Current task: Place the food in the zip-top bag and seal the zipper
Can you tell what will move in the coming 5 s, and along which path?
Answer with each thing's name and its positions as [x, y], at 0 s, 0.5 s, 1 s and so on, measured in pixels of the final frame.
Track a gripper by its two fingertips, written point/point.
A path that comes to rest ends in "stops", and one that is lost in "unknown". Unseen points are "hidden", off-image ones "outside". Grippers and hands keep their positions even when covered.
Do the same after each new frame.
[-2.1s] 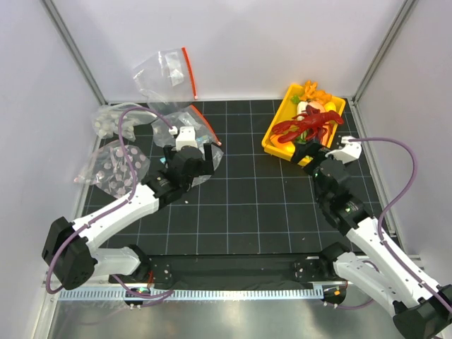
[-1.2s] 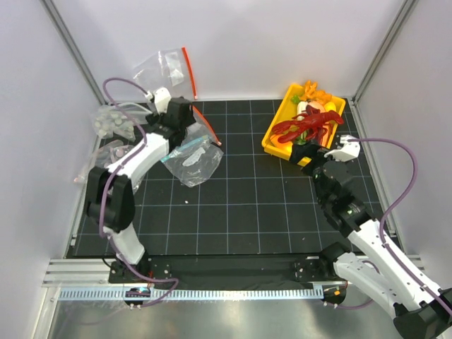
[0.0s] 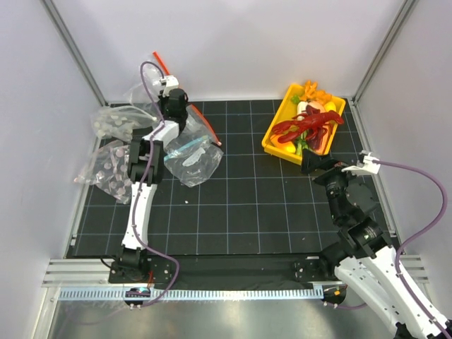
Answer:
clear zip-top bag with orange zipper: [153, 86] [181, 76] [213, 104] [204, 162] [183, 161] [183, 164] [207, 168] [208, 172] [213, 173] stops
clear zip-top bag with orange zipper: [185, 133] [185, 133] [185, 133] [181, 130] [173, 121] stops
clear bag with blue zipper: [193, 160] [193, 160] [193, 161] [186, 158] [165, 145] [160, 143] stops
robot's left gripper: [160, 102]/[160, 102] [171, 71]/[171, 71] [215, 131]/[215, 131] [231, 174]/[231, 174] [186, 168]/[186, 168] [189, 171]/[189, 171] [209, 173]/[210, 173] [191, 167]/[207, 168] [219, 178]/[230, 183] [230, 179]/[245, 185] [237, 182]/[245, 185]
robot's right gripper: [304, 149]/[326, 157] [294, 151]/[316, 157] [286, 153]/[309, 156] [280, 154]/[303, 156] [279, 155]/[302, 156] [278, 155]/[301, 156] [274, 156]/[297, 157] [264, 159]/[282, 159] [275, 155]/[290, 157] [288, 152]/[303, 157] [290, 153]/[305, 158]

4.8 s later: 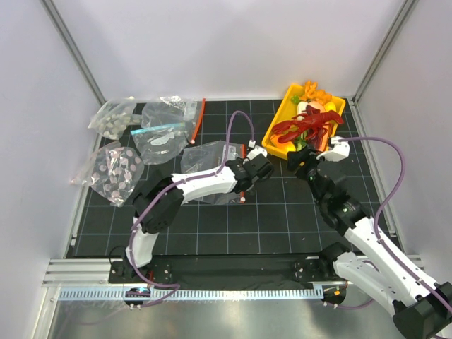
clear zip-top bag with orange zipper: [213, 173] [211, 172] [211, 171] [212, 169] [215, 167] [220, 167] [222, 170] [222, 175] [222, 174] [220, 169] [218, 166]
robot's left gripper: [235, 181]/[247, 186] [238, 184]/[242, 186] [234, 184]/[234, 184] [231, 173]/[231, 173] [231, 173]/[231, 173] [236, 176]/[236, 176] [238, 178]/[238, 178] [234, 175]/[235, 175] [228, 174]/[234, 176] [215, 166]/[215, 166] [208, 162]/[208, 162]
robot's right gripper: [289, 153]/[305, 157] [291, 153]/[306, 158] [288, 153]/[303, 158] [267, 159]/[277, 161] [254, 164]/[262, 166] [245, 169]/[254, 171] [243, 170]/[250, 172] [244, 173]/[244, 173] [241, 172]/[241, 172] [246, 169]/[247, 168] [251, 170]/[255, 170]

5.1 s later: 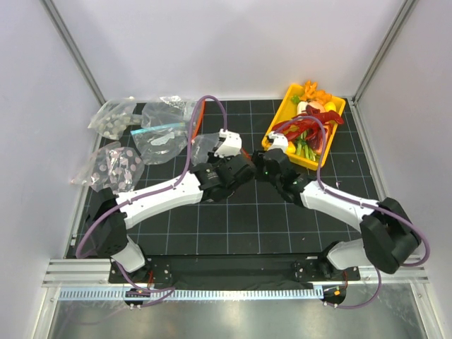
clear zip-top bag with orange zipper: [218, 165] [212, 166] [212, 166] [212, 168] [213, 168] [213, 168] [213, 168] [205, 163] [196, 158] [191, 154] [188, 153]
red toy lobster: [307, 125] [307, 125] [307, 125] [307, 125] [307, 125] [308, 114] [309, 99] [280, 132] [249, 170] [237, 186] [229, 196]
robot's left gripper: [209, 163]/[209, 163] [218, 166]/[218, 166] [219, 168]/[219, 168] [219, 170]/[219, 170] [220, 169]/[220, 169] [220, 170]/[220, 170] [220, 170]/[220, 170] [217, 167]/[217, 167] [202, 161]/[202, 161] [196, 161]/[196, 161] [195, 158]/[195, 158]
robot's right gripper: [247, 167]/[260, 168] [246, 165]/[264, 164] [277, 144]/[295, 155] [285, 125]/[298, 140] [286, 120]/[298, 137] [291, 122]/[294, 126] [291, 110]/[295, 113] [272, 142]/[276, 144] [246, 188]/[250, 187] [245, 198]/[248, 197] [237, 213]/[240, 212]

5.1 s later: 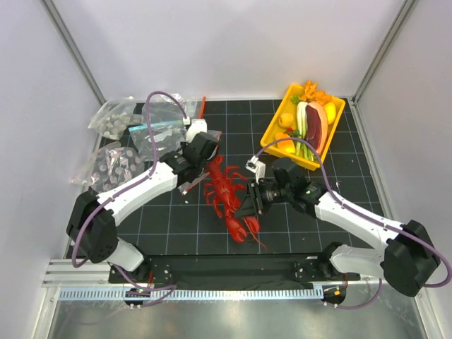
clear zip-top bag with orange zipper: [187, 153] [196, 156] [207, 159] [203, 159] [200, 160] [198, 158] [196, 155] [204, 157] [218, 160] [221, 161] [222, 163]
red toy lobster: [228, 198] [232, 193] [238, 187] [238, 188] [239, 189] [235, 195] [232, 200] [230, 198] [231, 198] [237, 192] [245, 186]
robot's left gripper: [196, 159]/[196, 159] [213, 166]/[213, 166] [220, 170]/[220, 170] [211, 167]/[211, 167] [206, 164]/[206, 164] [199, 161]/[199, 161] [196, 159]/[196, 159] [199, 161]/[199, 161] [221, 169]/[221, 169] [227, 171]/[227, 171] [231, 176]/[231, 176]
robot's right gripper: [236, 215]/[238, 213] [232, 213]/[235, 211] [237, 201]/[240, 201] [240, 200]/[242, 200] [242, 202]/[244, 202] [245, 207]/[248, 207] [238, 215]/[241, 215] [235, 213]/[238, 213] [236, 214]/[238, 214] [239, 208]/[241, 208] [246, 198]/[248, 199]

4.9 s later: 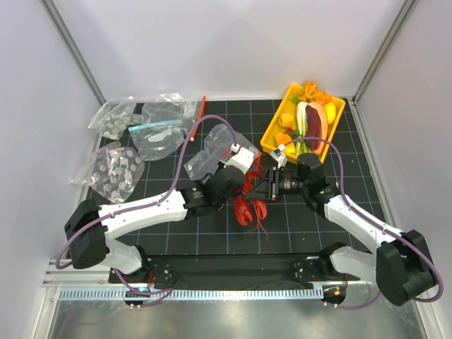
clear zip-top bag with orange zipper: [221, 161] [225, 171] [227, 176] [218, 175] [209, 173] [206, 172] stops
red toy lobster: [244, 186] [243, 190] [240, 195] [229, 192] [215, 187] [211, 182] [208, 178] stops
robot's left gripper: [230, 175]/[230, 175] [233, 181]/[233, 181] [236, 179]/[236, 179] [220, 173]/[220, 173] [218, 173]/[218, 173] [218, 175]/[218, 175] [215, 174]/[215, 174] [217, 174]/[217, 174] [217, 174]/[217, 174] [218, 176]/[218, 176] [213, 171]/[213, 171]
robot's right gripper: [246, 197]/[248, 198] [243, 202]/[246, 203] [242, 201]/[252, 201] [248, 197]/[262, 196] [231, 211]/[249, 204] [227, 214]/[241, 203] [218, 214]/[233, 200] [219, 217]/[233, 202] [215, 215]/[228, 200] [218, 218]/[230, 203] [214, 212]/[222, 203]

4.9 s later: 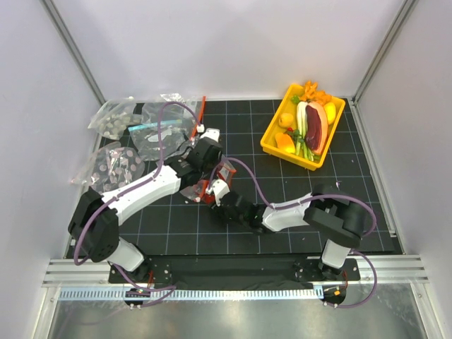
clear zip-top bag with orange zipper: [201, 170] [209, 179] [216, 185] [215, 184] [217, 188] [219, 191] [221, 189] [220, 187] [220, 188] [225, 179] [230, 172]
red toy lobster: [205, 177] [210, 185] [216, 191] [216, 191] [217, 194] [222, 195] [227, 191] [227, 191] [226, 191] [235, 186] [242, 182]
robot's left gripper: [214, 172]/[214, 172] [222, 175]/[222, 175] [234, 174]/[234, 174] [230, 183]/[230, 183] [238, 188]/[238, 188] [248, 198]/[248, 198] [239, 186]/[239, 186] [239, 185]/[239, 185] [245, 188]/[245, 188] [244, 189]/[244, 189] [233, 187]/[239, 189]
robot's right gripper: [215, 212]/[222, 204] [221, 218]/[228, 208] [232, 223]/[238, 213] [233, 211]/[241, 201] [231, 216]/[238, 205] [235, 215]/[242, 204] [242, 206]/[249, 196] [240, 211]/[246, 200] [237, 205]/[244, 196] [244, 194]/[253, 187] [243, 199]/[257, 192]

